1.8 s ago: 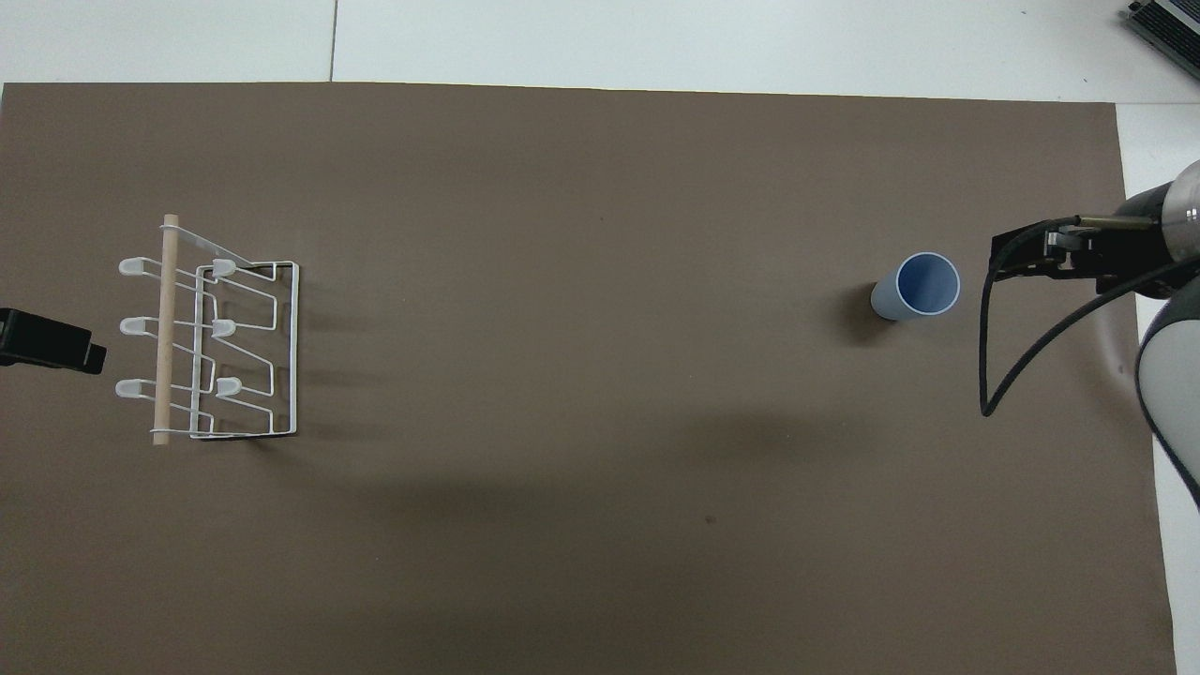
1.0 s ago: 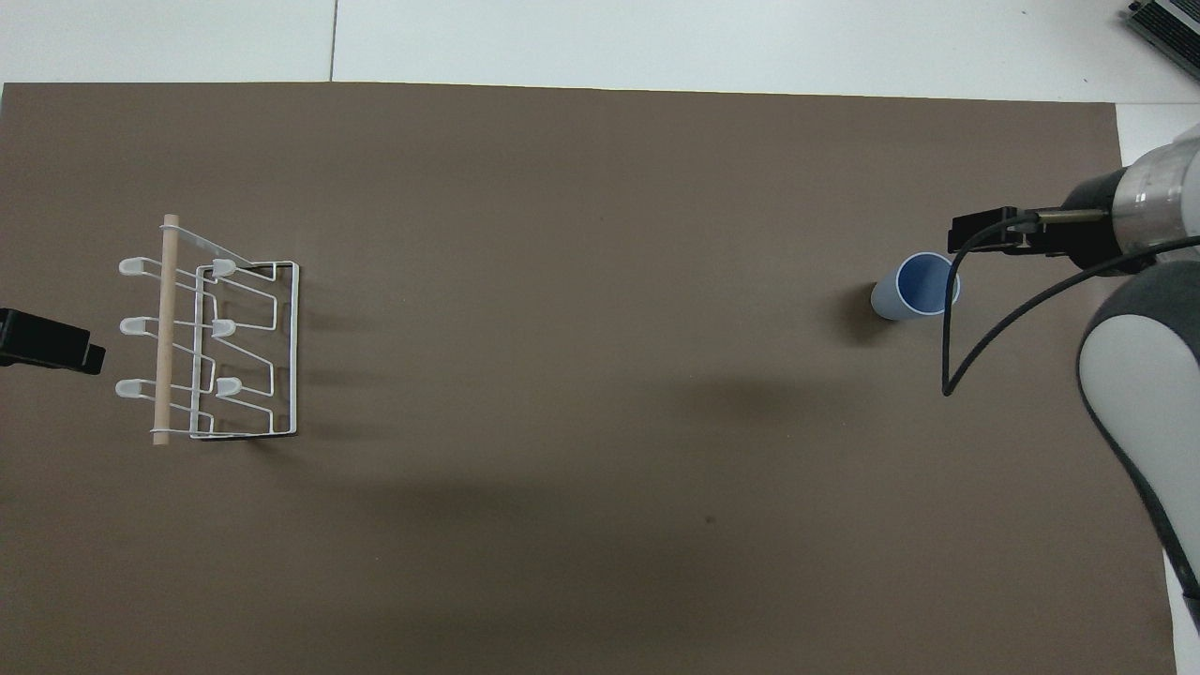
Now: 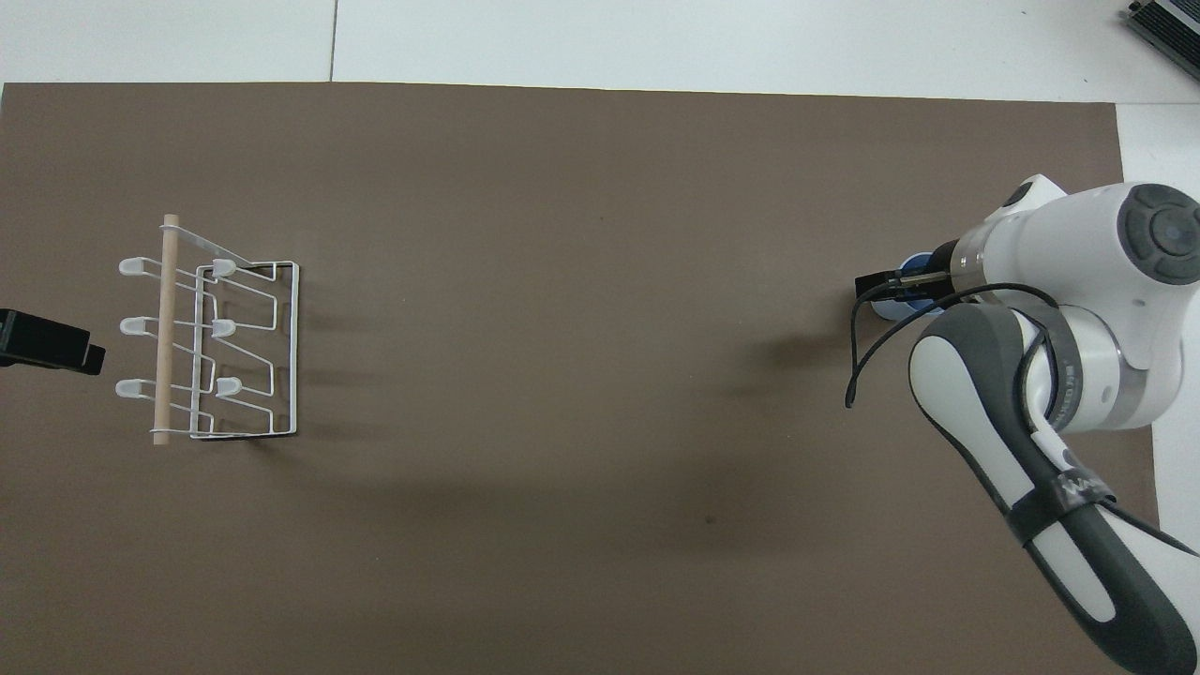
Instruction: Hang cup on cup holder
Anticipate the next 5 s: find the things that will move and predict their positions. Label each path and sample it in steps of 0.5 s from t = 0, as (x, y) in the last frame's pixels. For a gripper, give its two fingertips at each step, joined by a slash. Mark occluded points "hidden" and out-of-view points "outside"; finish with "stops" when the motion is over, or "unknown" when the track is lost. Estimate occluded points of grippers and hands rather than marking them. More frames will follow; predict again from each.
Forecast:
blue plastic cup: (915, 289) (915, 289) (915, 289) (915, 291) (916, 296) (933, 290) (1042, 299) (1003, 278) (809, 264) (604, 299) (462, 329)
robot's left gripper: (75, 358)/outside (74, 358)/outside (74, 357)/outside (74, 357)/outside (74, 357)/outside (74, 357)/outside (81, 357)/outside (84, 357)/outside (85, 357)/outside (107, 359)/outside (186, 377)/(106, 313)
robot's right gripper: (930, 286)/(860, 292) (921, 300)/(853, 305) (916, 299)/(857, 304) (892, 301)/(877, 302) (892, 298)/(889, 299) (914, 287)/(910, 288) (1024, 291)/(1020, 291) (1005, 284)/(1001, 285) (799, 254)/(795, 254) (588, 281)/(583, 280) (449, 303)/(445, 300)

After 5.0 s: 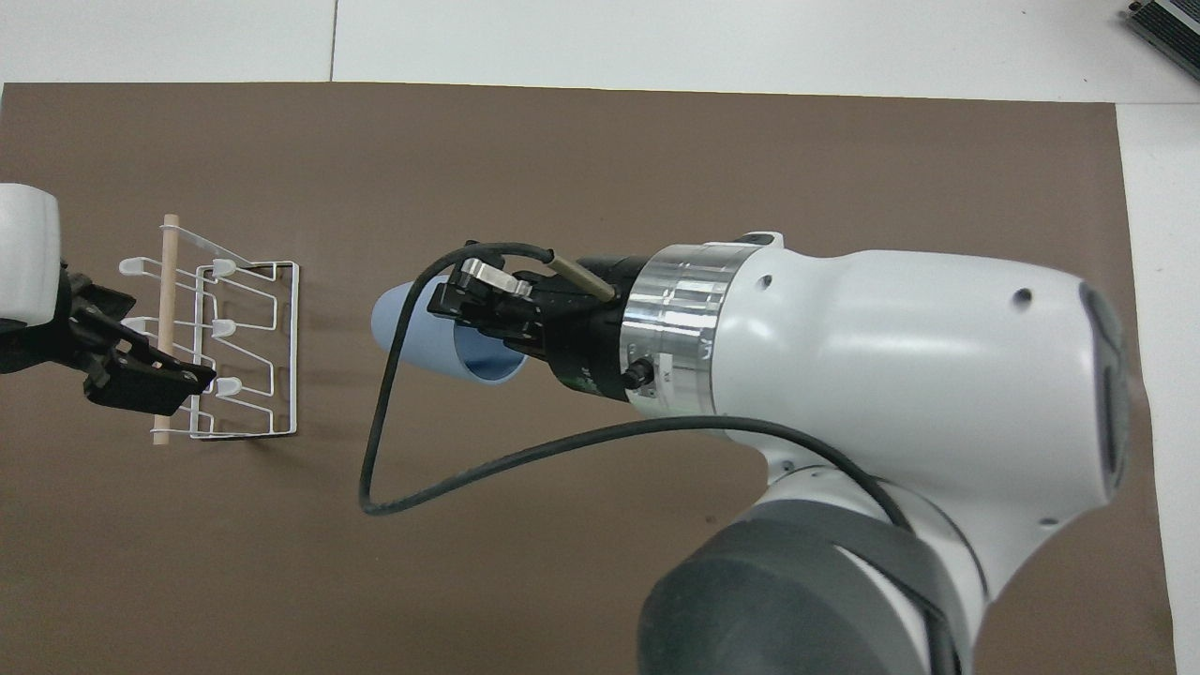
blue plastic cup: (450, 332) (400, 331) (381, 330) (385, 324) (393, 316) (396, 312) (383, 304) (345, 294) (256, 291) hidden (131, 268)
robot's left gripper: (188, 375)/(111, 306) (201, 380)/(169, 273) (254, 370)/(238, 250) (328, 363)/(313, 240) (383, 362)/(370, 249) (387, 357)/(377, 257) (389, 351)/(378, 257) (327, 334)/(315, 241) (203, 329)/(194, 238) (107, 306)/(108, 219) (113, 304)/(128, 228)
robot's right gripper: (439, 305)/(434, 302) (381, 302)/(376, 299) (376, 301)/(372, 297) (377, 300)/(372, 297) (387, 290)/(382, 287) (389, 288)/(384, 284) (398, 309)/(358, 278) (409, 307)/(362, 268) (542, 241)/(501, 216) (725, 215)/(690, 212) (871, 229)/(833, 232)

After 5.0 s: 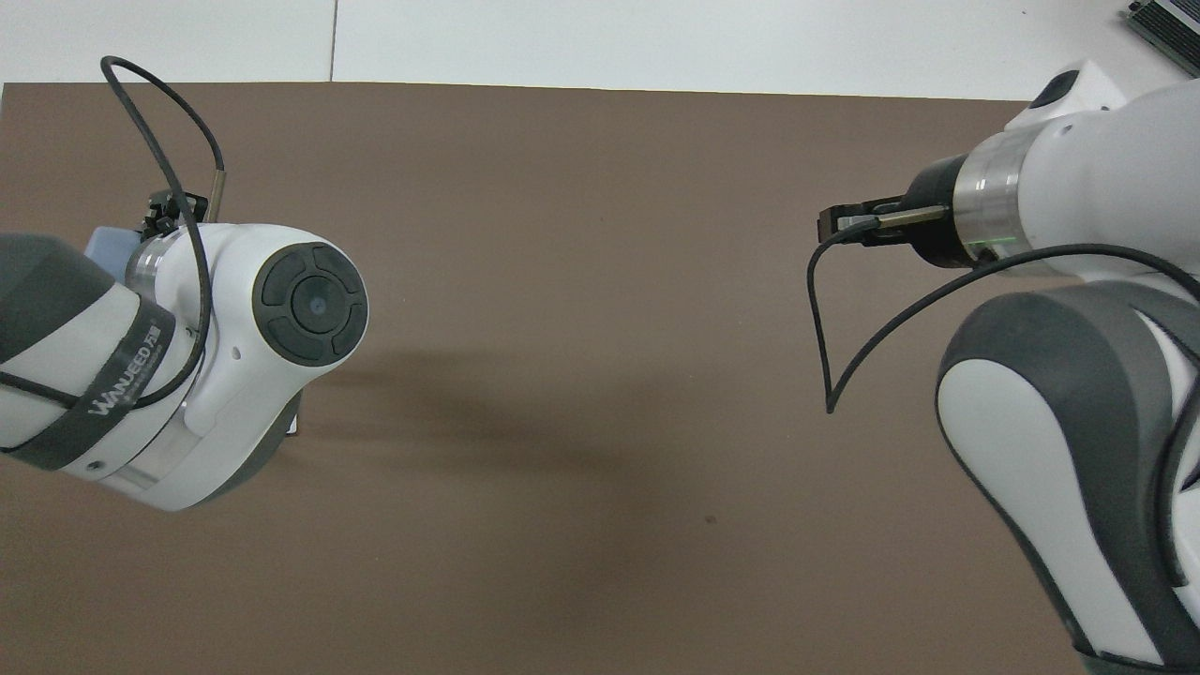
blue plastic cup: (129, 268) (154, 262) (150, 251) (152, 248) (154, 246) hidden hidden (257, 276) stops
robot's left gripper: (113, 305)/(129, 229) (133, 295)/(149, 225) (125, 281)/(141, 212) (128, 276)/(145, 209) (130, 277)/(149, 200) (127, 274)/(146, 189) (141, 269)/(136, 176) (145, 307)/(104, 215) (120, 301)/(35, 231) (85, 297)/outside (73, 301)/outside
robot's right gripper: (862, 227)/(823, 230) (961, 277)/(920, 279) (1006, 305)/(958, 305) (1064, 323)/(969, 320) (1103, 325)/(1006, 317) stops

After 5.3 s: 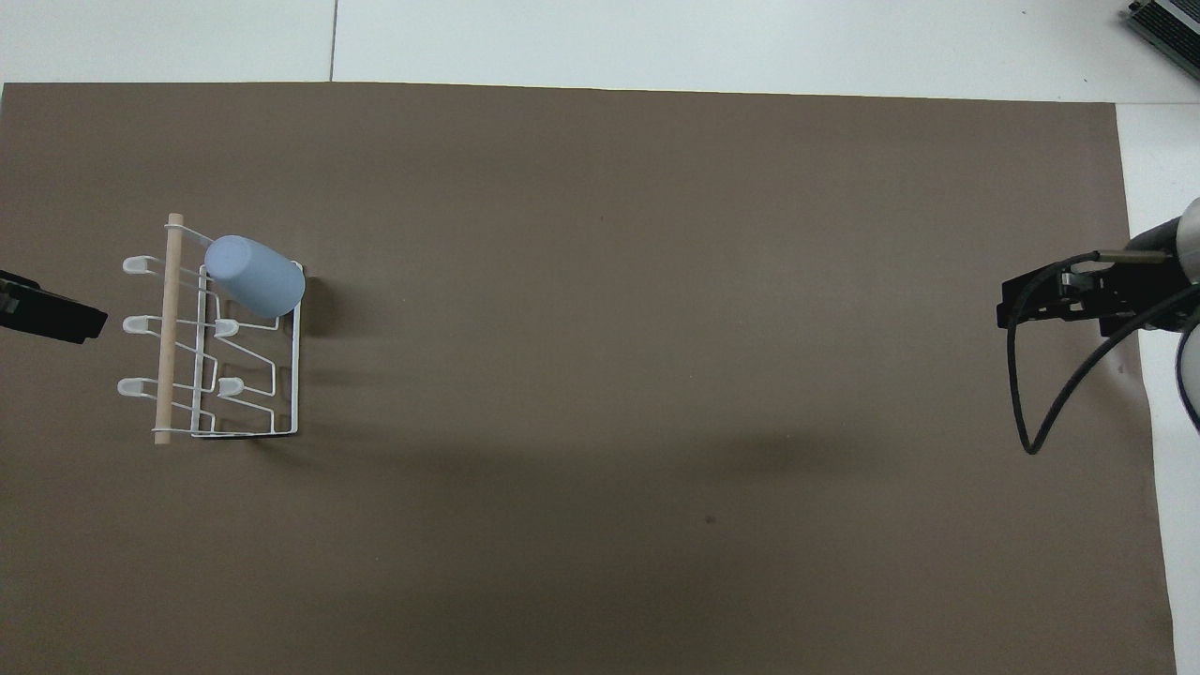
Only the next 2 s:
robot's left gripper: (76, 319)/outside (69, 326)/outside (48, 323)/outside stops

